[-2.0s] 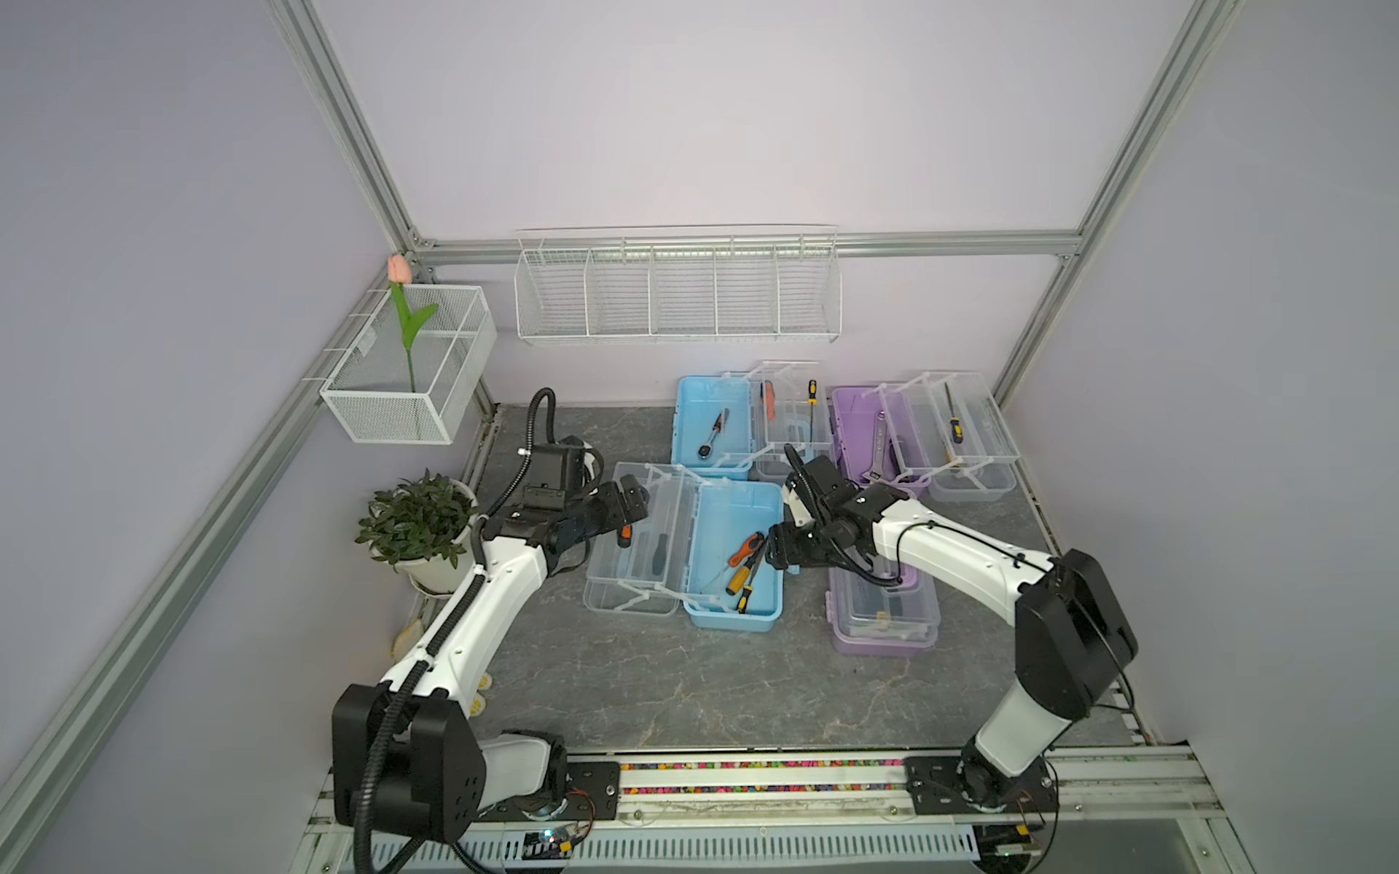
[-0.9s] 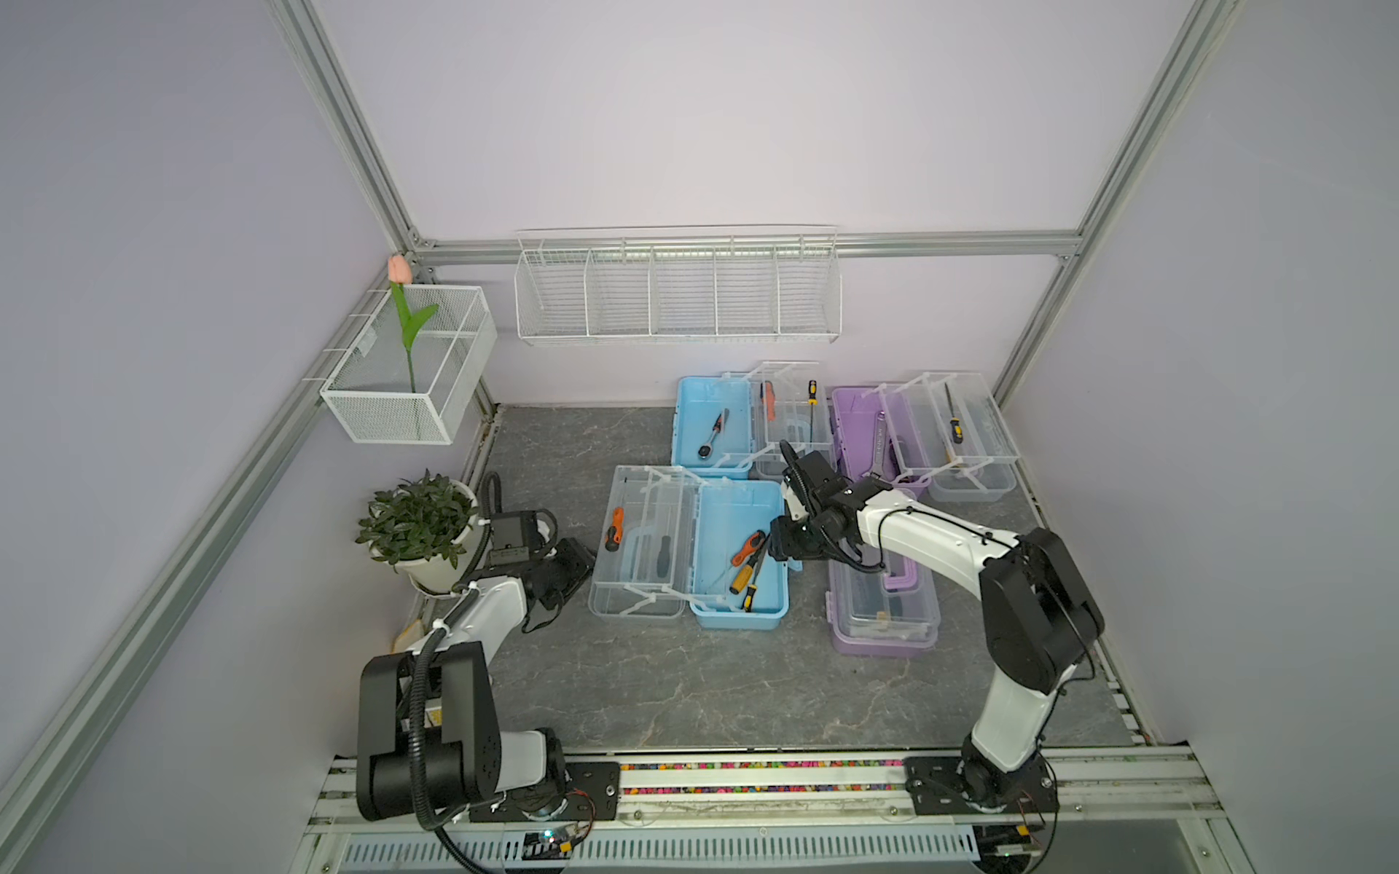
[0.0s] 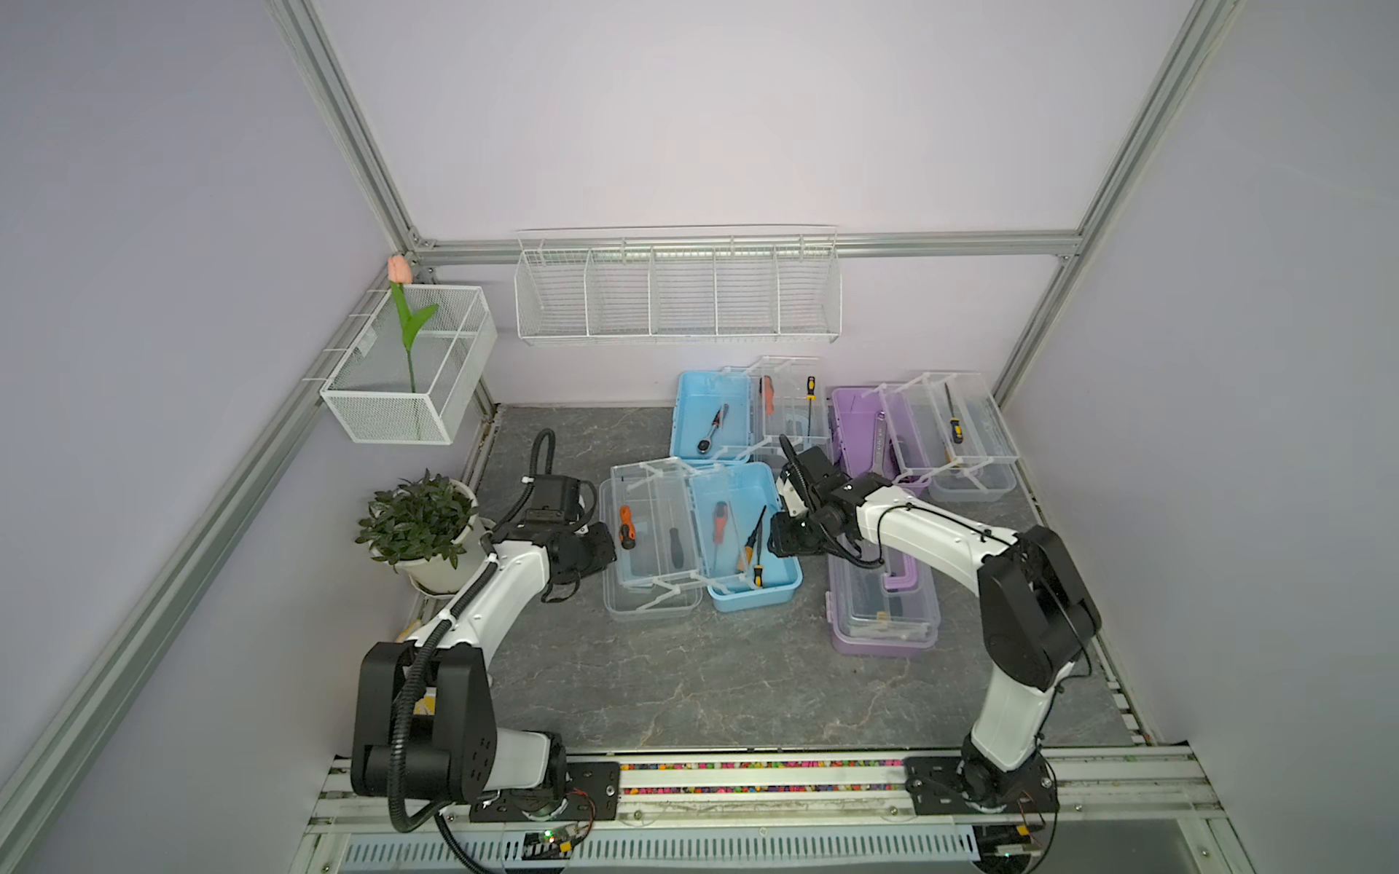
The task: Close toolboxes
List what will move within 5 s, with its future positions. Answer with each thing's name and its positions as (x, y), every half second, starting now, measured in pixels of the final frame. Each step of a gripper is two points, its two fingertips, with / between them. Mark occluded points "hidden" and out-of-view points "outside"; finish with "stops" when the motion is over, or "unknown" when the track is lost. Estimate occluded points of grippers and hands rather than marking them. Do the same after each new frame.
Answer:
robot's left gripper: (602, 557)/(605, 556) (584, 532)/(587, 531) (626, 514)/(630, 514) (668, 511)/(693, 514) (704, 515)/(730, 520) (708, 518)/(738, 523) (682, 523)/(737, 529) (672, 526)/(720, 527) (640, 531)/(679, 521) stops
robot's right gripper: (770, 547)/(792, 545) (760, 569)/(771, 568) (754, 584)/(762, 583) (748, 579)/(759, 579) (761, 571)/(778, 572) (794, 553)/(814, 554) (796, 555)/(820, 555) (798, 556)/(823, 555) (779, 557)/(808, 556) (753, 550)/(775, 552) (738, 540)/(766, 547)

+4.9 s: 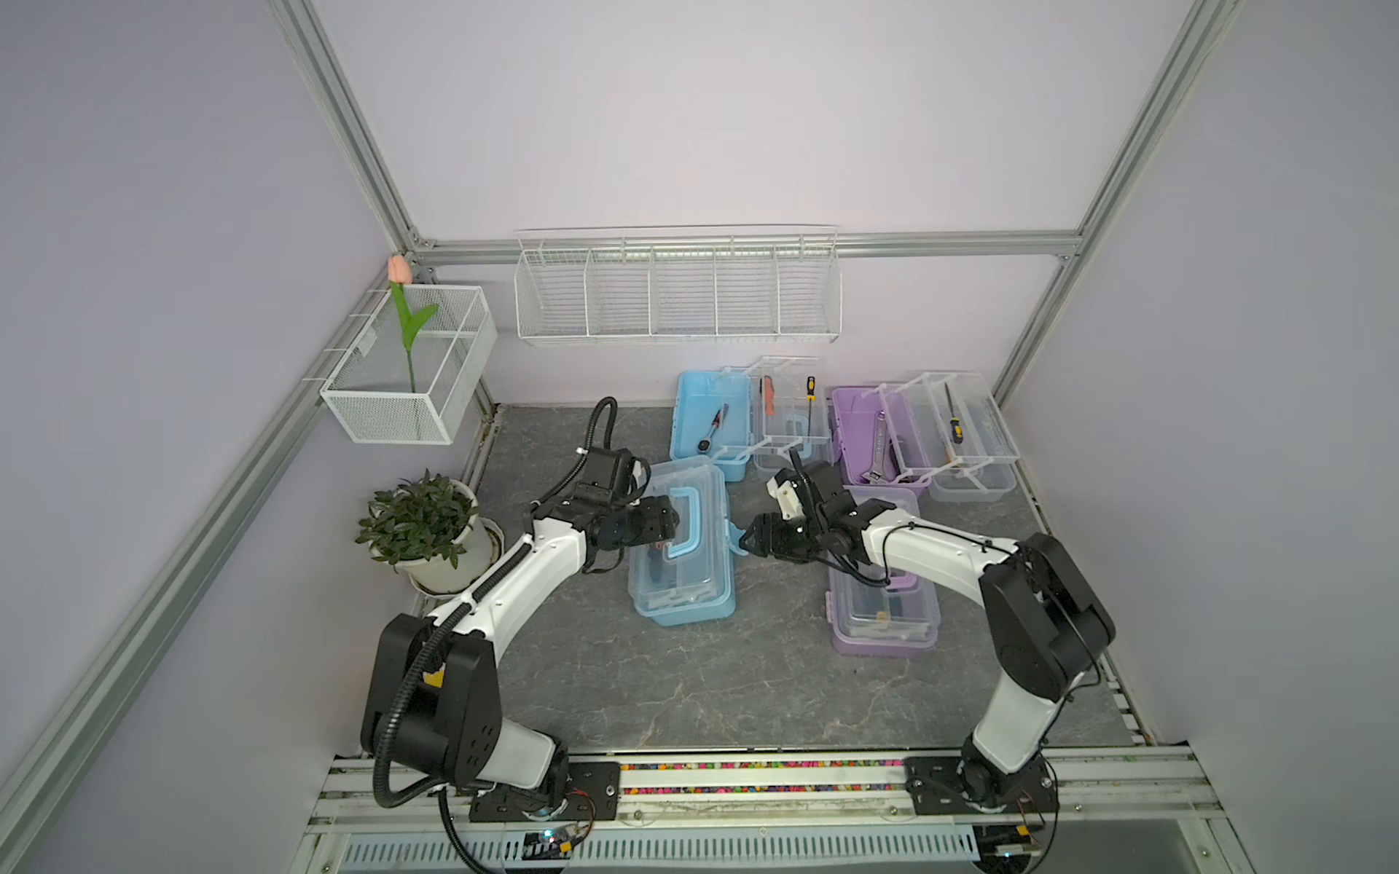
robot's right gripper: (741, 543)/(766, 548) (732, 534)/(760, 548) (727, 520)/(748, 541) (728, 519)/(746, 540) (735, 525)/(749, 541) (723, 529)/(738, 546) (727, 523)/(742, 535) (716, 528)/(733, 541) (709, 519)/(727, 534) stops

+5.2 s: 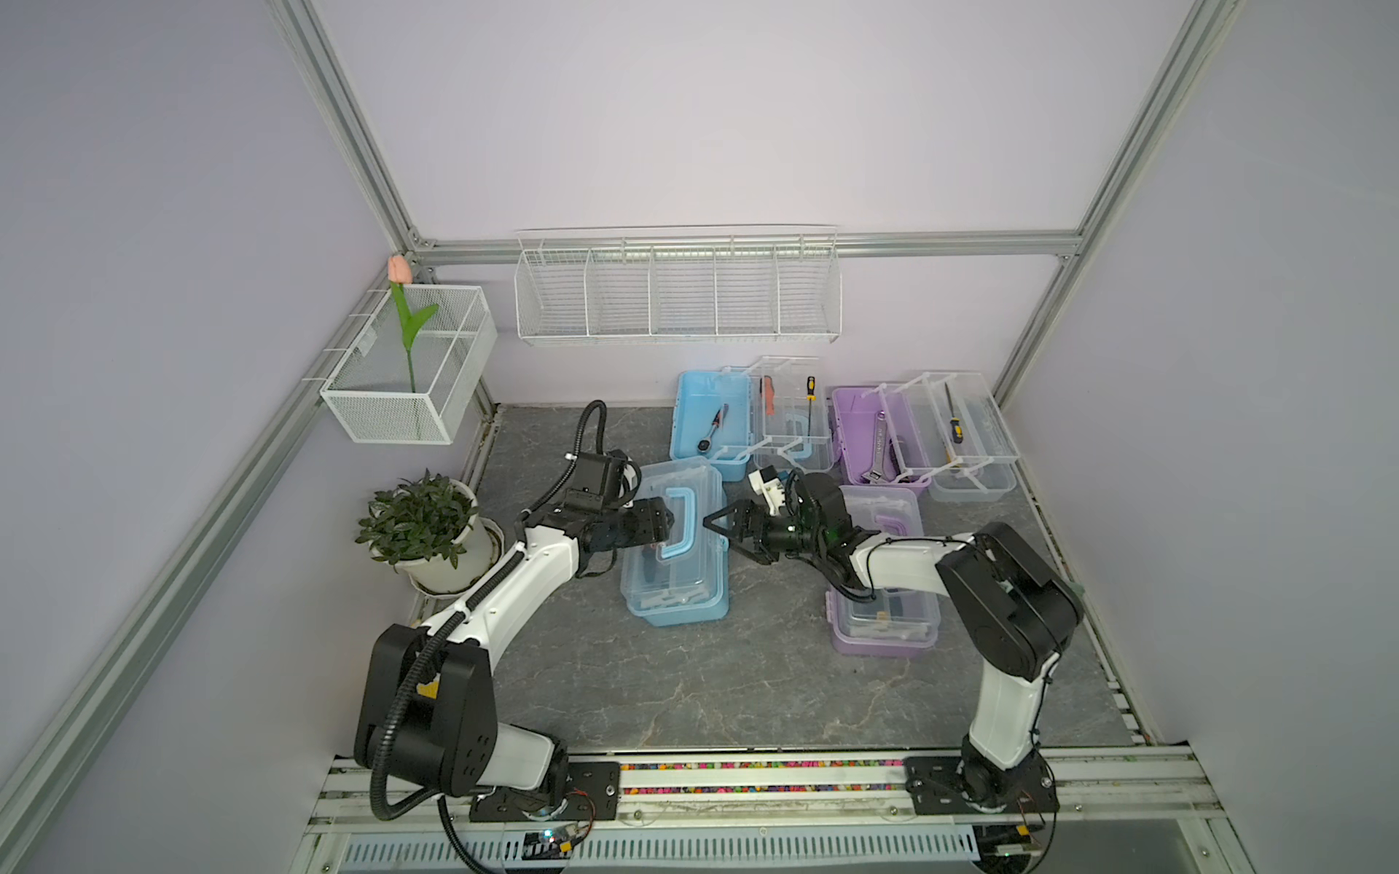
robot's left gripper: (633, 529)/(670, 521) (634, 529)/(673, 523) (636, 529)/(674, 523) (637, 529)/(675, 524) (642, 532)/(682, 528) (642, 533)/(684, 530) (644, 543)/(695, 539) stops
robot's right gripper: (703, 521)/(723, 541) (710, 526)/(730, 545) (718, 521)/(736, 537) (721, 526)/(736, 539) (723, 537)/(738, 547) (726, 543)/(740, 552) stops

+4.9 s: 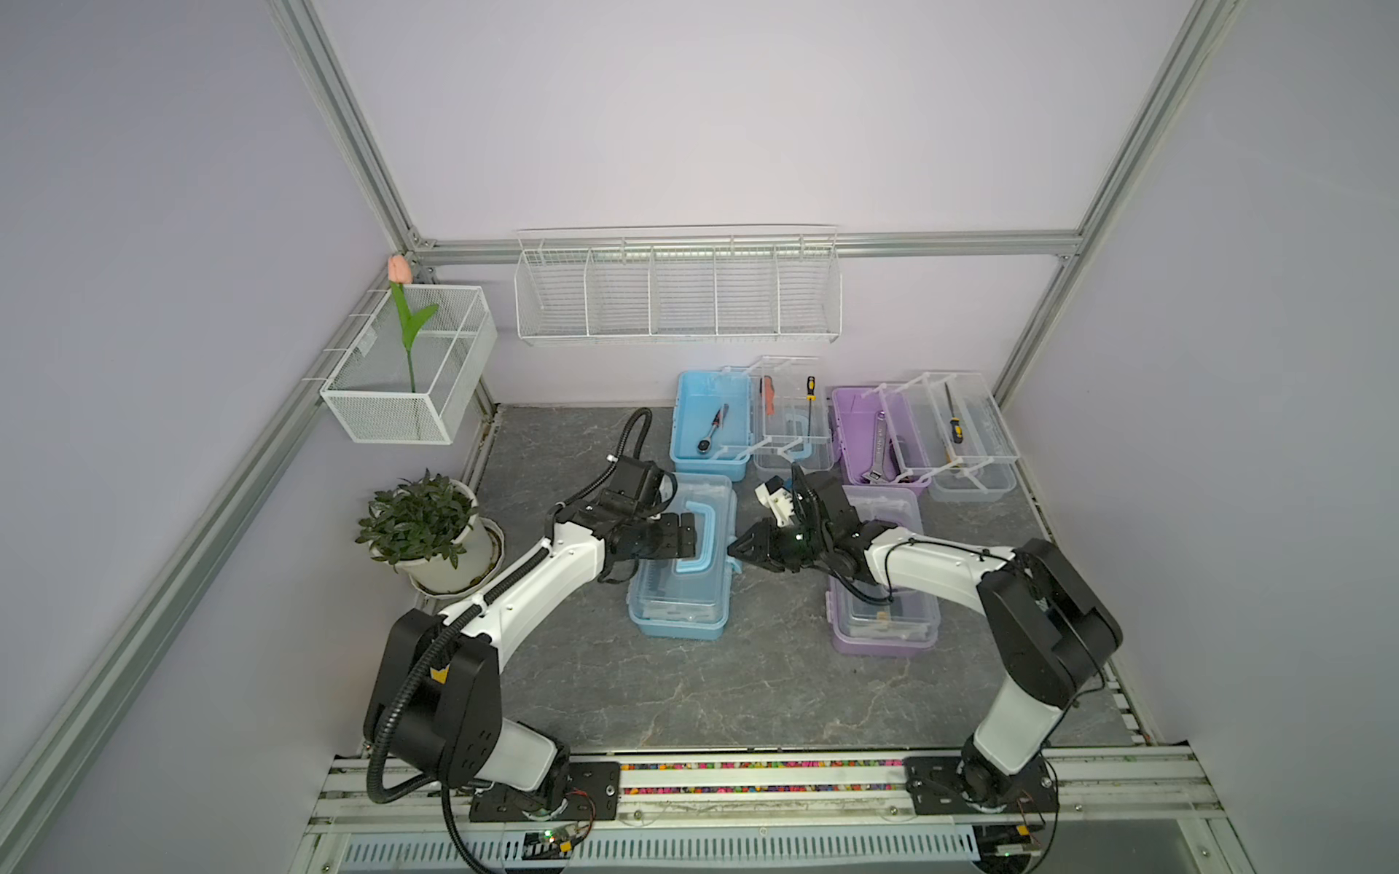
blue toolbox with clear lid: (682, 557) (682, 557) (682, 557) (682, 557) (682, 557) (674, 554) (635, 534) (574, 489) (549, 451) (539, 454) (536, 452)
robot's left gripper: (645, 543)/(695, 539) (644, 543)/(695, 539) (645, 542)/(691, 539) (647, 542)/(689, 538) (648, 541)/(689, 538) (645, 538)/(686, 537) (589, 523)/(632, 521) (534, 468)/(575, 464) (515, 421)/(556, 423) (494, 426)/(547, 432) (510, 409)/(568, 414)
robot's right gripper: (727, 551)/(734, 554) (733, 552)/(739, 555) (744, 554)/(751, 556) (737, 564)/(744, 565) (733, 565)/(739, 566) (738, 551)/(759, 554) (766, 532)/(790, 533) (793, 537)/(816, 539) (819, 543)/(843, 547) (884, 530)/(924, 542) (898, 537)/(933, 548)

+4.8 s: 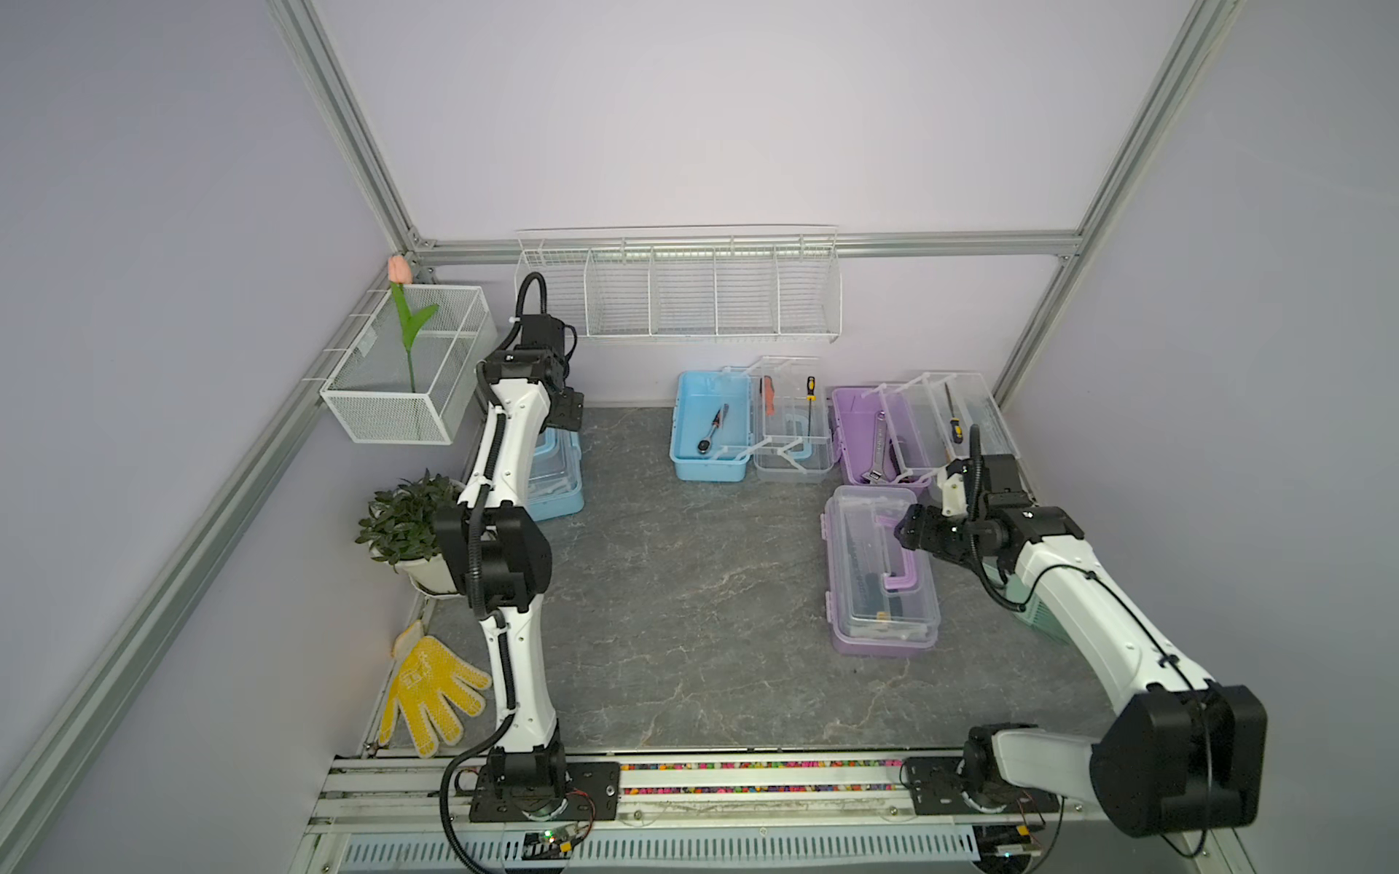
purple toolbox with clear lid: (881, 570) (872, 572) (821, 577) (770, 581) (719, 586) (704, 601) (704, 601) (679, 589) (623, 565) (612, 548) (612, 548)
robot's left gripper: (510, 411)/(565, 419) (571, 439)/(632, 443) (612, 506)/(672, 506) (656, 545)/(716, 542) (663, 585)/(719, 574) (649, 594)/(708, 583) (655, 587)/(707, 583) (642, 575)/(688, 575) (573, 528)/(608, 526) (558, 504)/(614, 505) (548, 561)/(607, 544)
robot's right gripper: (897, 532)/(937, 544) (889, 553)/(919, 560) (798, 560)/(819, 561) (749, 541)/(777, 546) (790, 596)/(811, 594) (766, 619)/(784, 616) (809, 586)/(827, 586) (823, 578)/(843, 579) (831, 573)/(851, 574) stops

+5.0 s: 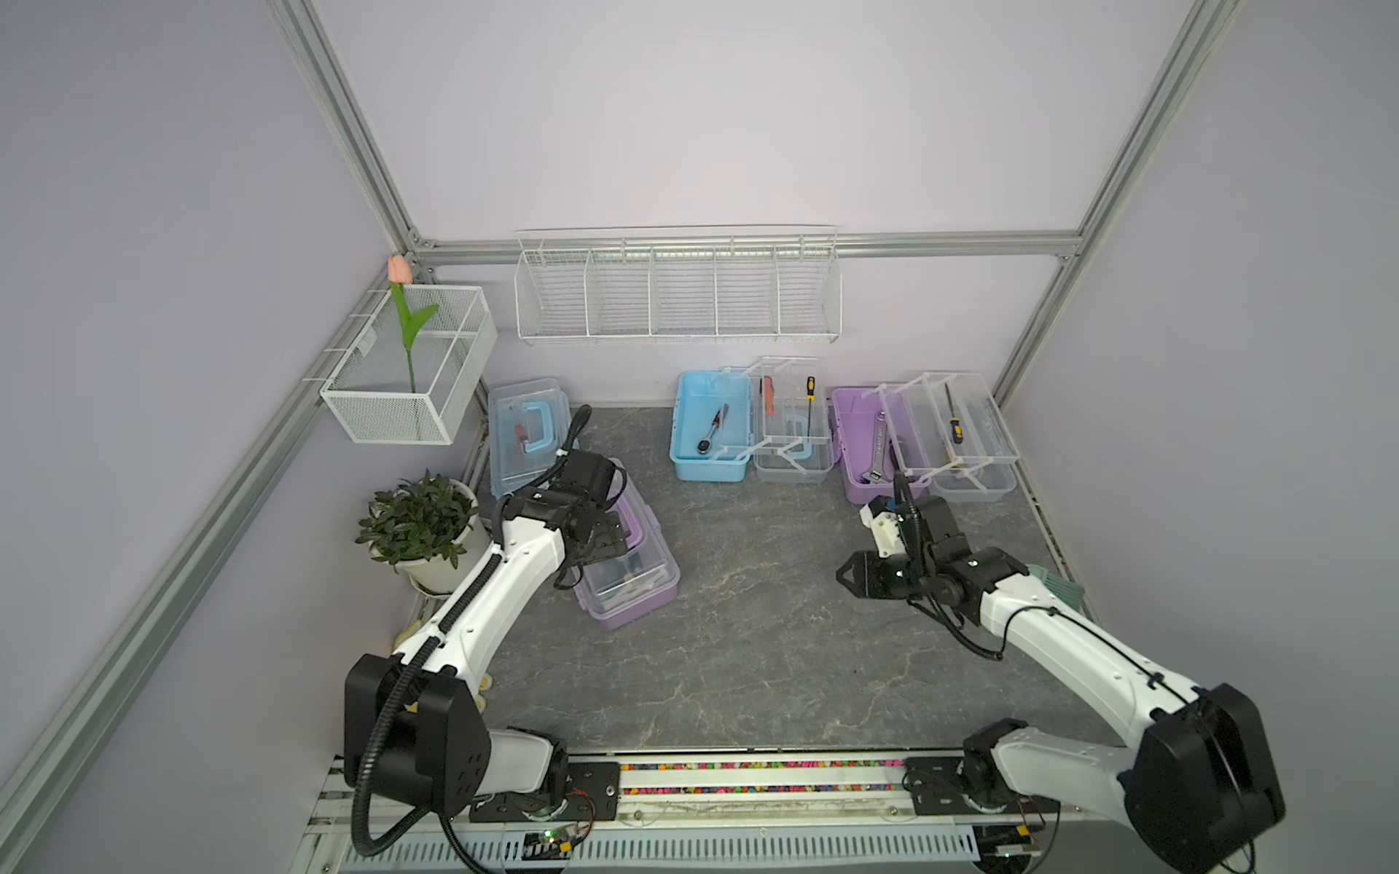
purple toolbox with clear lid: (612, 548) (612, 548) (619, 530) (626, 513) (630, 489) (620, 473) (619, 470) (617, 466) (614, 452) (610, 436) (610, 433)
robot's left gripper: (548, 561)/(607, 544) (560, 550)/(614, 529) (582, 547)/(625, 533) (605, 529)/(648, 523) (590, 479)/(630, 475) (593, 432)/(618, 431) (562, 443)/(617, 440) (626, 549)/(663, 546) (608, 529)/(640, 522) (591, 502)/(621, 496) (591, 504)/(632, 497)
robot's right gripper: (838, 576)/(857, 576) (839, 576)/(858, 577) (841, 575)/(860, 576) (841, 576)/(861, 577) (843, 580)/(862, 581) (844, 581)/(864, 583) (845, 582)/(865, 583) (846, 582)/(866, 583) (848, 583)/(869, 584) (849, 581)/(869, 583) (839, 545)/(863, 548)

